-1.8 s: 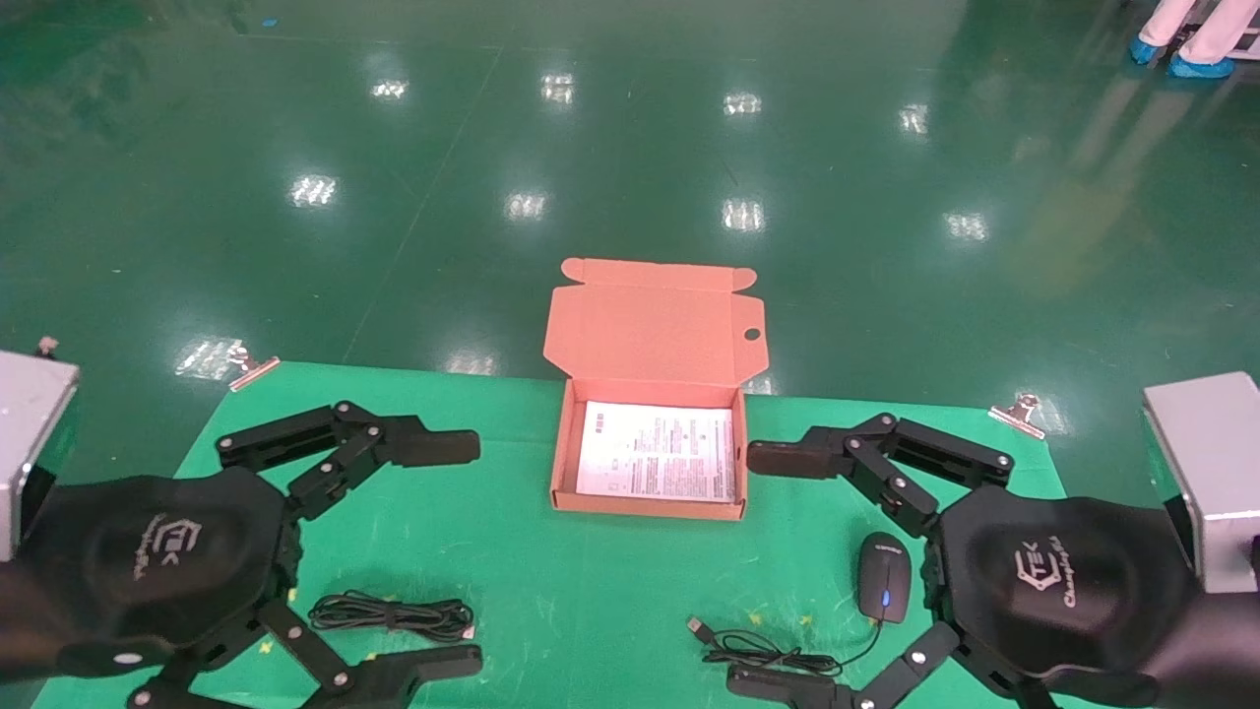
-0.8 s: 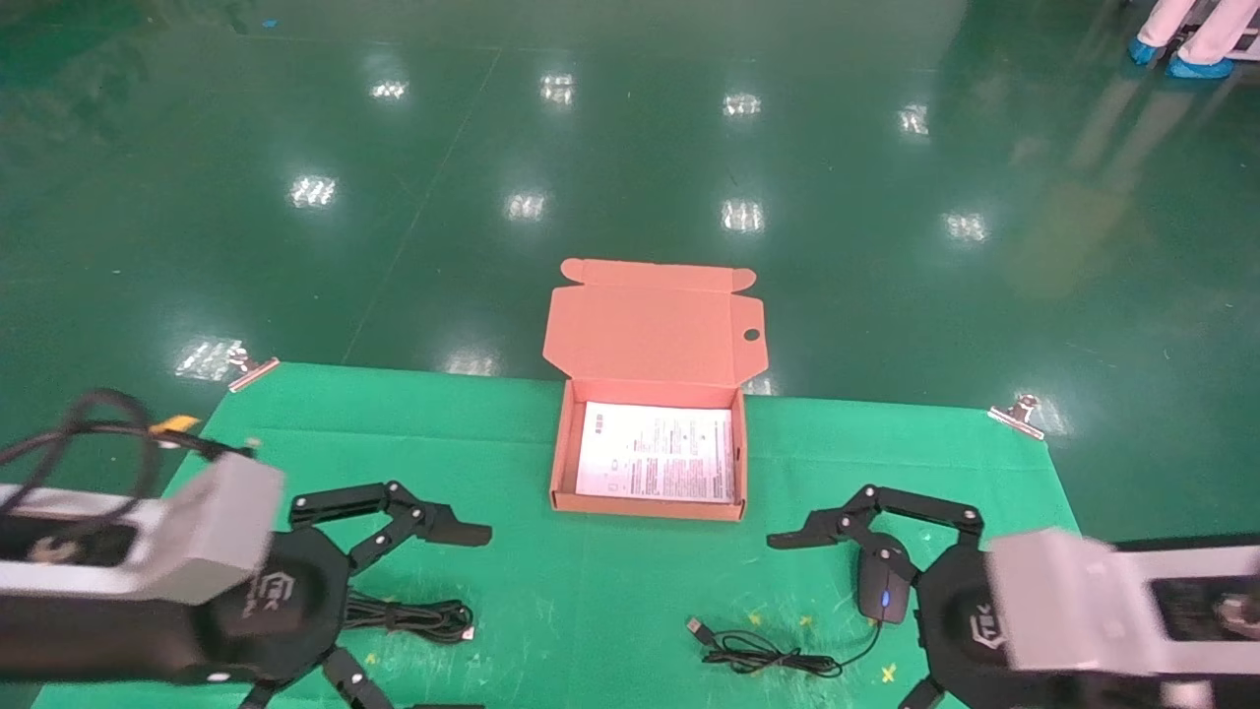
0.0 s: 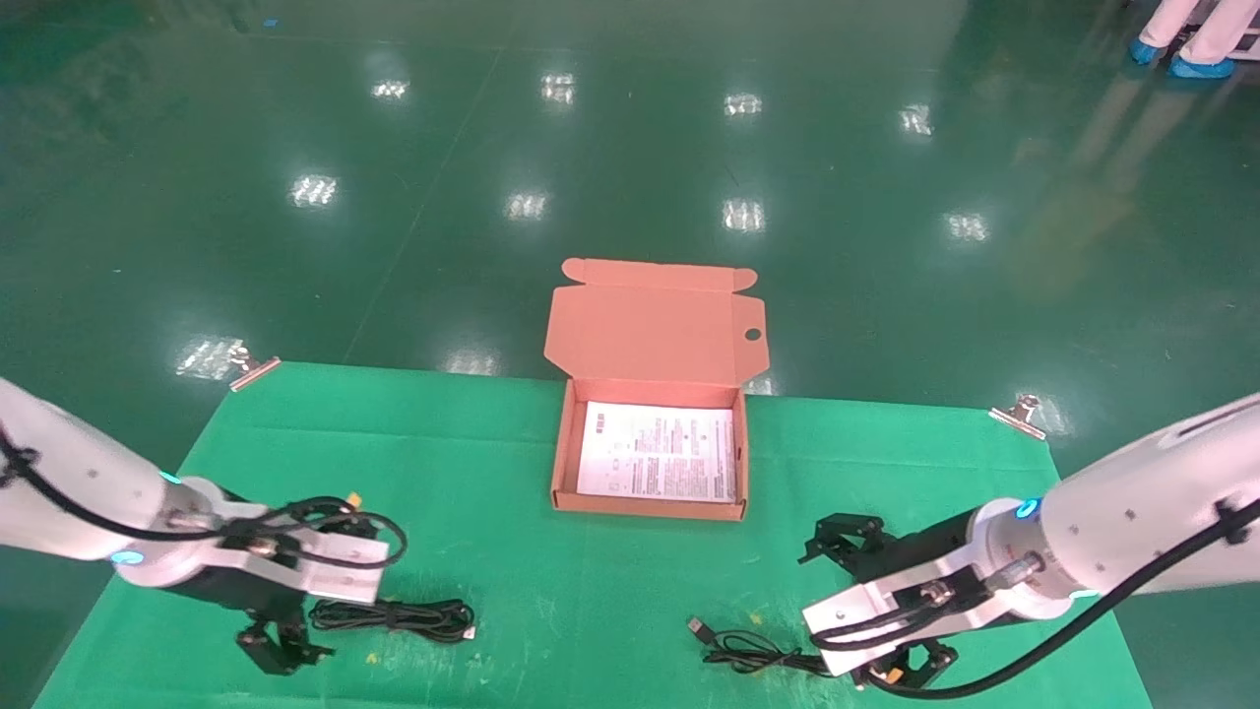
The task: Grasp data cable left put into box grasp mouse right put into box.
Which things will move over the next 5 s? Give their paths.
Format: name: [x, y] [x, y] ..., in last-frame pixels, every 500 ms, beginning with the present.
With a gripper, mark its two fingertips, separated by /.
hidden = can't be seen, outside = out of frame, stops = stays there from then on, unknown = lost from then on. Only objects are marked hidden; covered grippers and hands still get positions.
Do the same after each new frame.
coiled black data cable: [392, 616] [392, 616] [392, 616] [392, 616] [393, 616] [397, 620] [384, 608] [386, 514] [407, 372] [427, 231] [395, 267]
black wired mouse: [884, 577] [884, 577] [884, 577] [884, 577] [884, 577] [884, 577] [882, 576] [833, 499] [754, 371] [675, 244] [660, 292]
robot's left gripper: [347, 663]/[376, 574] [388, 655]/[399, 575] [384, 676]/[392, 598] [360, 685]/[368, 609] [364, 679]/[370, 615] [370, 665]/[373, 631] [368, 644]/[369, 632] [355, 494]/[356, 485] [399, 306]/[398, 296] [399, 235]/[397, 225] [358, 295]/[357, 286]
robot's right gripper: [856, 672]/[809, 583] [806, 670]/[780, 586] [794, 694]/[772, 612] [801, 701]/[778, 621] [797, 695]/[777, 627] [789, 681]/[778, 642] [792, 644]/[789, 633] [851, 406]/[852, 399] [750, 173]/[751, 166] [659, 93]/[660, 85] [637, 179]/[638, 172]

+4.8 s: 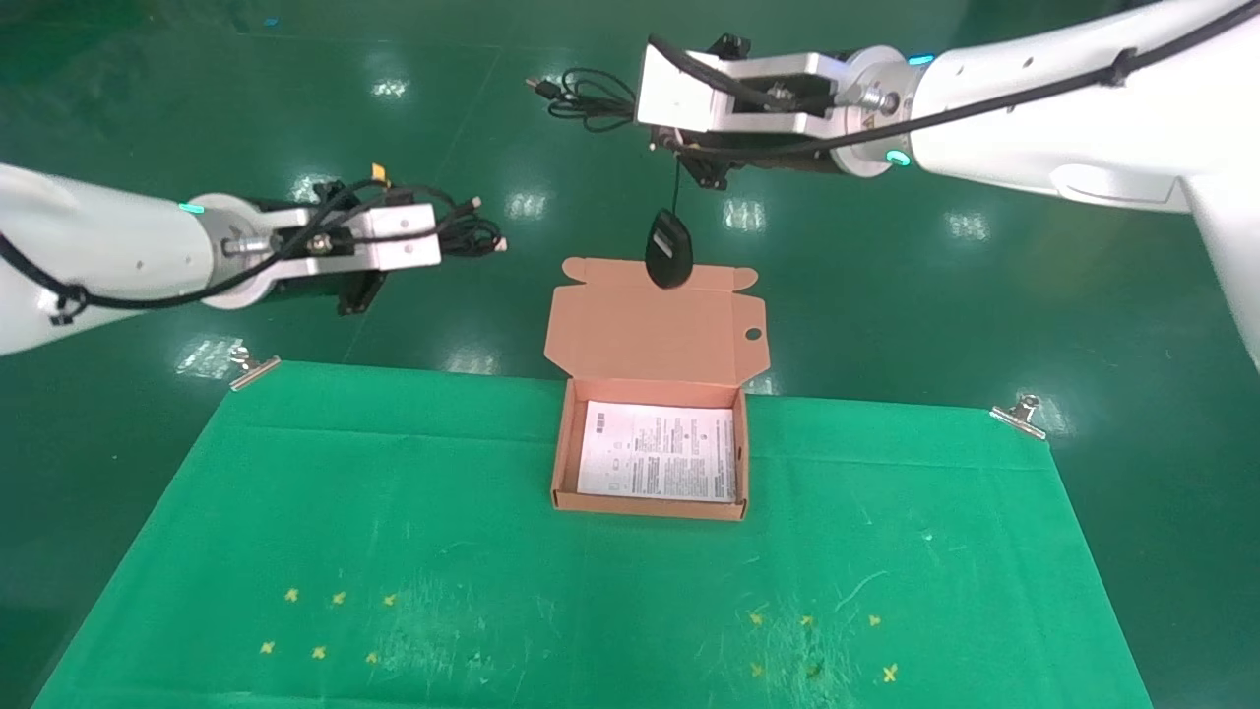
coiled black data cable: [415, 240] [364, 307] [356, 311] [378, 323] [400, 335] [482, 362] [583, 388] [630, 414] [621, 428] [612, 443] [608, 449]
black wired mouse: [669, 250] [646, 354] [636, 416] [634, 438] [631, 460] [630, 475] stops
robot's left gripper: [379, 268]/[377, 258] [330, 325]/[329, 316] [319, 336]/[318, 327] [319, 336]/[318, 327] [334, 343]/[333, 334] [441, 376]/[440, 368] [554, 391]/[554, 384] [611, 414]/[611, 406] [615, 418]/[615, 404] [601, 375]/[601, 336] [555, 301]/[545, 237]
robot's right gripper: [645, 132]/[646, 125] [624, 244]/[624, 237] [596, 327]/[597, 321] [642, 383]/[643, 378] [650, 395]/[652, 388] [685, 388]/[690, 370] [780, 375]/[796, 326] [852, 367]/[879, 295] [859, 367]/[888, 292] [861, 338]/[891, 261] [867, 311]/[897, 229]

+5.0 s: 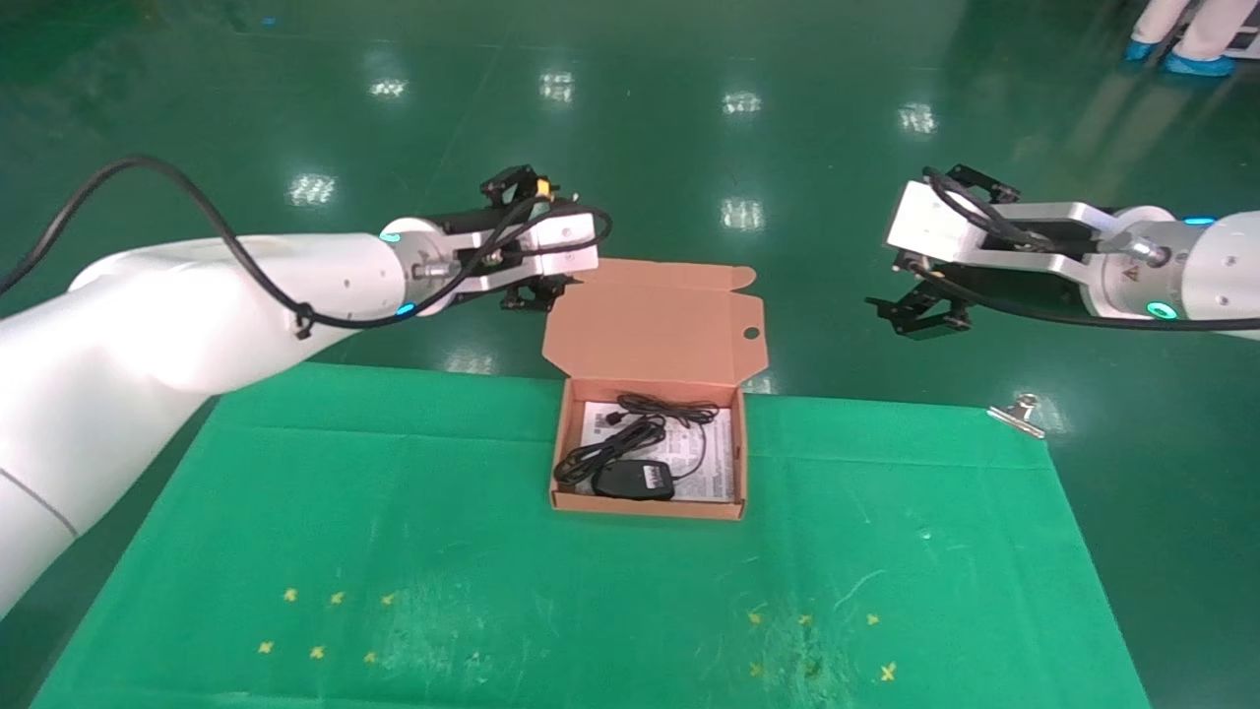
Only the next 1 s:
robot's left gripper: [555, 301]/[545, 237] [558, 384]/[533, 313] [569, 440]/[537, 367]
robot's right gripper: [867, 311]/[897, 229] [814, 394]/[846, 316] [762, 465]/[794, 384]

